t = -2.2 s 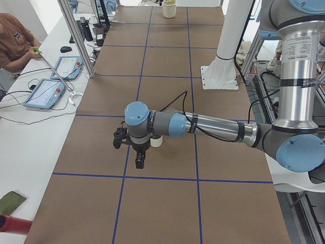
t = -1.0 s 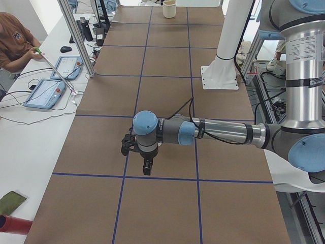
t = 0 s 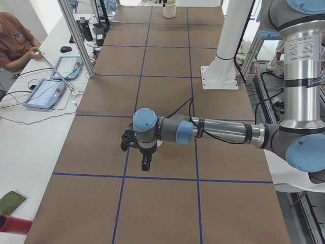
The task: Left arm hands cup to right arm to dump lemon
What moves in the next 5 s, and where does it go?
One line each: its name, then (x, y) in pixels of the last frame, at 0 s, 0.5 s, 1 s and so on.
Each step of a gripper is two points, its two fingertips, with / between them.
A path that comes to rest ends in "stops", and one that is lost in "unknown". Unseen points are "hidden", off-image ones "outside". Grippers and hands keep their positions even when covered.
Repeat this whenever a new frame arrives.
white mug: (155, 139) (155, 139) (155, 139) (155, 139) (154, 133) (151, 120) (148, 107) (147, 85) (146, 69) (145, 64) (145, 62)
robot's left gripper: (147, 168)/(151, 151) (148, 154)/(151, 138) (152, 145)/(154, 131) (155, 146)/(156, 132) (157, 147)/(157, 133) (156, 140)/(156, 135) (150, 111)/(150, 111) (147, 82)/(147, 81) (148, 65)/(148, 65) (147, 60)/(147, 60) (148, 60)/(148, 60)
robot's right gripper: (165, 8)/(161, 5) (165, 9)/(162, 6) (165, 9)/(161, 6) (164, 9)/(161, 6) (164, 9)/(161, 6) (164, 10)/(161, 7) (160, 11)/(157, 8) (151, 14)/(148, 11) (142, 24)/(140, 20) (143, 37)/(140, 33) (151, 49)/(148, 45)

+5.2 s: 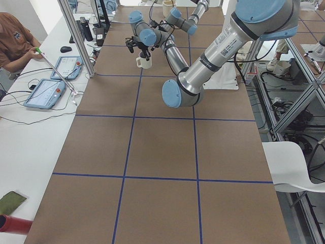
white mug: (145, 60) (144, 60) (144, 59) (145, 58) (148, 56) (151, 55) (153, 54) (155, 54) stops
robot's left gripper: (148, 61)/(148, 60) (149, 61)/(148, 61) (147, 60)/(146, 60) (148, 57)/(147, 56) (151, 54)/(151, 54) (154, 54)/(153, 53) (157, 53)/(157, 53) (159, 53)/(158, 52) (159, 52)/(159, 52) (160, 53)/(159, 52) (160, 48)/(154, 42)
robot's right gripper: (154, 53)/(151, 48) (157, 56)/(153, 51) (159, 57)/(156, 51) stops

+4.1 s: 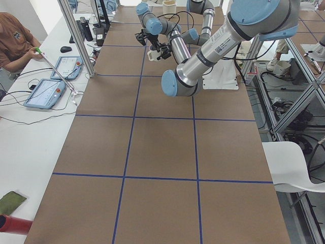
white mug: (155, 53) (155, 53) (155, 51) (152, 45) (150, 35) (148, 25) (148, 18) (151, 14) (156, 10) (162, 5) (168, 1)
robot's left gripper: (159, 52)/(159, 52) (160, 53)/(158, 51) (159, 46)/(152, 39) (150, 47)/(143, 39) (148, 51)/(141, 43) (145, 54)/(139, 46) (138, 65)/(133, 56) (134, 73)/(130, 63) (133, 78)/(130, 69) stops
robot's right gripper: (158, 60)/(155, 53) (158, 59)/(155, 54) (158, 58)/(155, 53) (154, 51)/(152, 47) (144, 38)/(143, 34) (143, 27)/(143, 23) (146, 25)/(147, 21) (153, 21)/(153, 18) (161, 13)/(161, 12) (166, 5)/(166, 6) (169, 0)/(171, 3)

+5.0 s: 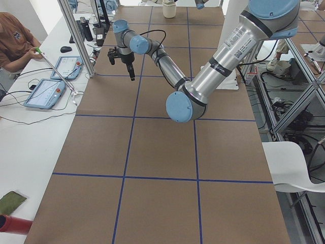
robot's left gripper: (133, 81)/(131, 71) (133, 80)/(130, 71) (132, 79)/(130, 70) (132, 78)/(130, 68) (132, 77)/(130, 68) (132, 76)/(129, 67) (130, 75)/(128, 65) (129, 74)/(127, 65) (128, 74)/(126, 64) stops
robot's right gripper: (169, 1)/(170, 4) outside/(172, 4) outside/(171, 5) outside/(172, 5) outside/(172, 4) outside/(171, 3) outside/(172, 3) outside/(170, 2) stops

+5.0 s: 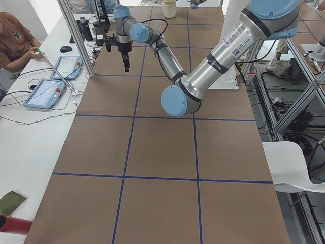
robot's left gripper: (127, 72)/(125, 63) (126, 72)/(124, 63) (126, 71)/(124, 62) (126, 71)/(124, 62) (126, 70)/(124, 61) (126, 70)/(124, 61) (126, 69)/(124, 60) (126, 70)/(124, 61) (125, 72)/(123, 63) (122, 70)/(121, 61) (119, 64)/(118, 56)
robot's right gripper: outside outside outside outside outside outside outside outside outside/(140, 5) (124, 15)/(127, 17) (124, 35)/(125, 32)

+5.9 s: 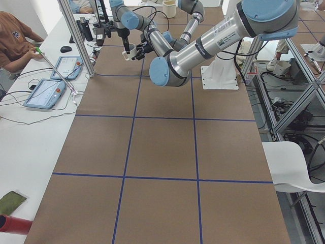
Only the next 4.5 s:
robot's left gripper: (129, 54)/(128, 45) (132, 53)/(131, 45) (135, 53)/(134, 47) (137, 54)/(136, 48) (137, 54)/(136, 49) (136, 54)/(136, 51) (136, 54)/(136, 51) (136, 53)/(136, 52) (136, 53)/(136, 52) (131, 52)/(131, 52)
robot's right gripper: (133, 60)/(133, 53) (136, 63)/(136, 56) (136, 61)/(136, 54) (135, 60)/(136, 54) (135, 60)/(136, 53) (135, 60)/(136, 53) (135, 59)/(136, 53) (136, 60)/(136, 53) (137, 60)/(137, 53) (140, 61)/(140, 54)

